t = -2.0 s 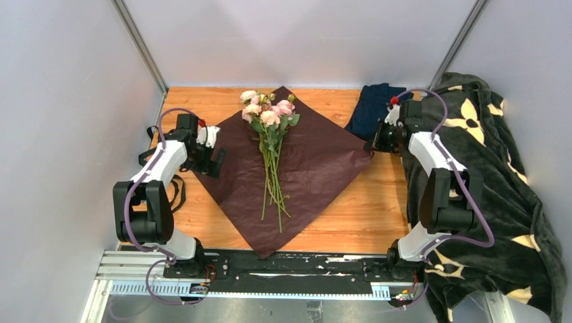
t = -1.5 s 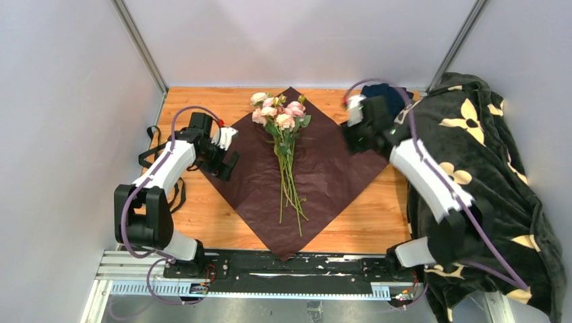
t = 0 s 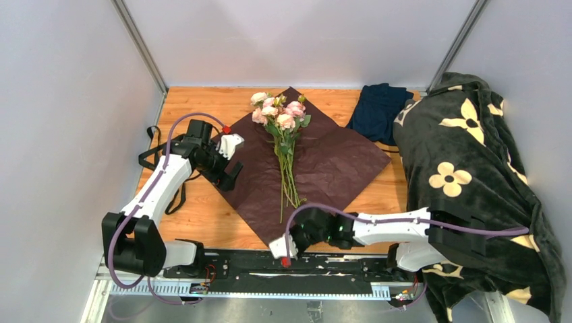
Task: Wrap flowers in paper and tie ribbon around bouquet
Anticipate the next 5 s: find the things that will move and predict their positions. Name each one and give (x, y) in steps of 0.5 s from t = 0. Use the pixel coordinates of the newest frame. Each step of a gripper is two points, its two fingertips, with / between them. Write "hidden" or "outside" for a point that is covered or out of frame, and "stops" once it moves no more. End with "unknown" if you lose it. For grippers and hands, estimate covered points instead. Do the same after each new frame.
maroon wrapping paper: (290, 170) (289, 165) (288, 164) (288, 164) (287, 163) (287, 162) (286, 160) stops
bunch of pink roses: (282, 145) (281, 141) (280, 140) (280, 140) (278, 138) stops
long-stemmed peach rose: (287, 160) (287, 156) (287, 154) (287, 154) (287, 154) (284, 153) (281, 151) (281, 150) (282, 150) stops
robot's left gripper: (217, 173)/(234, 187) (242, 179)/(250, 199) (267, 191)/(274, 212) (273, 200)/(273, 200) (269, 192)/(269, 192) (271, 190)/(271, 190) (267, 186)/(267, 186) (263, 184)/(263, 184) (263, 184)/(263, 184) (211, 165)/(222, 181) (217, 181)/(225, 193)
robot's right gripper: (282, 238)/(282, 238) (282, 202)/(282, 202) (281, 194)/(281, 194) (281, 195)/(281, 195) (299, 169)/(299, 169) (292, 187)/(292, 187) (284, 181)/(284, 181) (287, 211)/(292, 204) (288, 214)/(288, 214) (287, 208)/(287, 208) (289, 209)/(289, 209)

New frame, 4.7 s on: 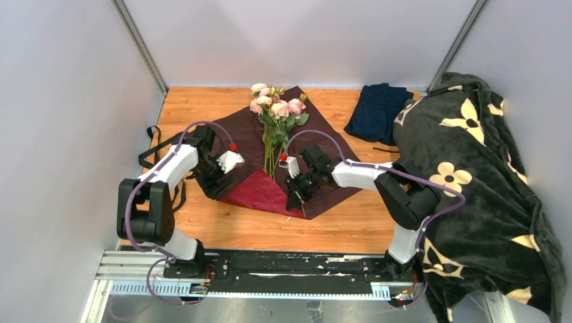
long-stemmed peach rose: (284, 150) (287, 149) (294, 147) (295, 146) (295, 146) (295, 146) (295, 146) (294, 114) (290, 106) (284, 122) (287, 130)
robot's left gripper: (207, 185)/(216, 197) (228, 186)/(232, 198) (249, 177)/(254, 195) (252, 172)/(257, 190) (257, 178)/(260, 197) (263, 193)/(263, 193) (263, 193)/(263, 193) (262, 194)/(262, 194) (262, 198)/(262, 198) (263, 198)/(263, 198) (263, 190)/(263, 190)
robot's right gripper: (287, 208)/(287, 208) (297, 208)/(297, 208) (304, 202)/(304, 202) (305, 202)/(305, 202) (305, 203)/(305, 203) (298, 170)/(303, 165) (298, 156)/(304, 154) (300, 134)/(300, 134) (285, 124)/(285, 124) (279, 135)/(280, 135) (275, 136)/(290, 131)

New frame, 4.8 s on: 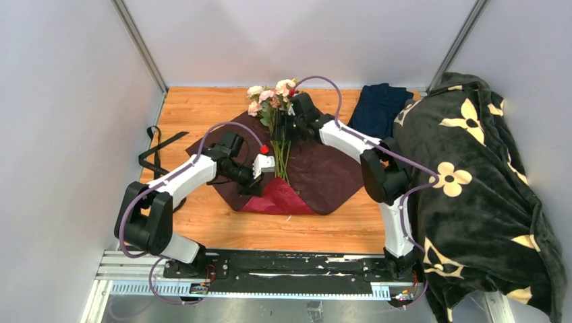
robot's left gripper: (262, 195)/(262, 195) (264, 184)/(264, 184) (260, 179)/(260, 179) (251, 172)/(257, 177) (253, 192)/(253, 192) (225, 198)/(225, 198) (238, 180)/(244, 191) (245, 199)/(245, 199) (248, 205)/(248, 205) stops
robot's right gripper: (272, 138)/(288, 138) (288, 169)/(295, 162) (286, 197)/(286, 197) (290, 203)/(290, 203) (291, 203)/(291, 203) (295, 203)/(295, 203) (297, 204)/(297, 204) (304, 204)/(304, 204) (326, 193)/(336, 193) (312, 195)/(330, 204) (303, 206)/(317, 216)

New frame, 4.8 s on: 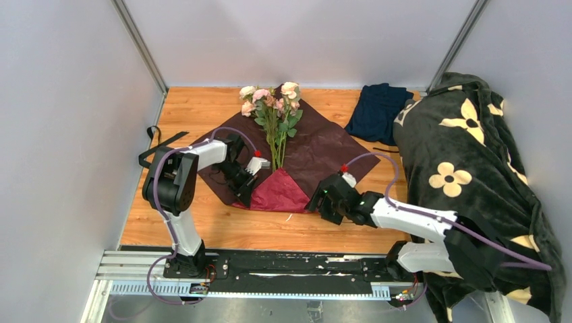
maroon wrapping paper: (282, 157) (282, 157) (281, 157) (281, 156) (281, 156) (281, 156) (281, 156) (280, 156) (280, 156) (274, 154) (265, 152)
long-stemmed peach rose: (285, 131) (285, 131) (286, 131) (288, 131) (289, 131) (289, 131) (289, 131) (291, 132) (296, 138) stops
robot's left gripper: (249, 206)/(249, 206) (250, 207)/(250, 207) (252, 208)/(252, 208) (252, 183)/(261, 191) (265, 180)/(272, 188) (267, 167)/(272, 185) (276, 183)/(278, 187) (273, 187)/(273, 187) stops
robot's right gripper: (307, 207)/(322, 215) (306, 204)/(315, 211) (318, 208)/(318, 208) (321, 203)/(321, 203) (321, 203)/(321, 203) (321, 203)/(321, 203) (321, 202)/(321, 202) (312, 204)/(321, 206) (304, 202)/(315, 210) (311, 199)/(314, 201) (290, 184)/(290, 184)

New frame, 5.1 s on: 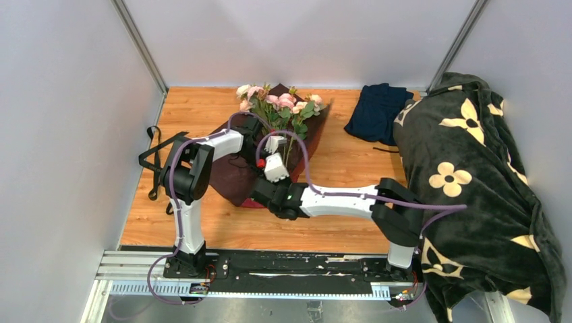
maroon wrapping paper: (264, 152) (268, 151) (277, 150) (269, 148) (258, 147) (256, 146) (256, 146) (255, 148) stops
robot's left gripper: (273, 183)/(273, 183) (272, 182)/(272, 182) (272, 182)/(272, 182) (272, 180)/(272, 180) (264, 168)/(270, 172) (254, 129)/(265, 137) (267, 150)/(279, 152) (272, 151)/(272, 151) (256, 167)/(256, 167) (255, 167)/(255, 167) (246, 160)/(253, 162)
robot's right gripper: (288, 186)/(288, 186) (301, 197)/(312, 194) (293, 196)/(301, 198) (293, 189)/(293, 189) (293, 196)/(293, 196) (294, 197)/(294, 197) (294, 197)/(294, 197) (294, 197)/(294, 197) (287, 208)/(290, 200) (265, 188)/(265, 188) (270, 201)/(270, 201)

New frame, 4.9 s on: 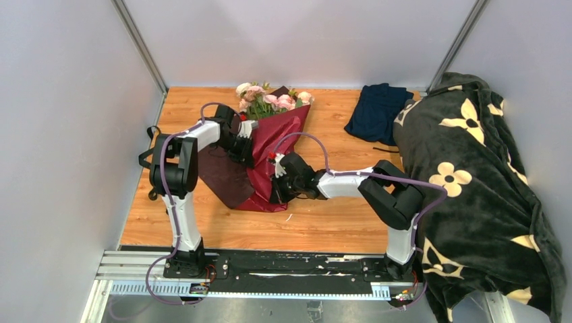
robot's left gripper: (252, 167)/(253, 167) (259, 165)/(260, 166) (251, 200)/(251, 201) (220, 204)/(220, 204) (259, 187)/(259, 188) (252, 208)/(252, 209) (237, 214)/(237, 216) (256, 174)/(258, 177) (260, 183)/(264, 185) stops
robot's right gripper: (270, 201)/(270, 201) (269, 203)/(269, 203) (265, 203)/(265, 203) (265, 204)/(265, 204) (265, 204)/(265, 204) (265, 204)/(265, 204) (265, 204)/(265, 204) (265, 204)/(265, 204) (264, 204)/(264, 204) (263, 194)/(263, 194) (312, 110)/(325, 113)

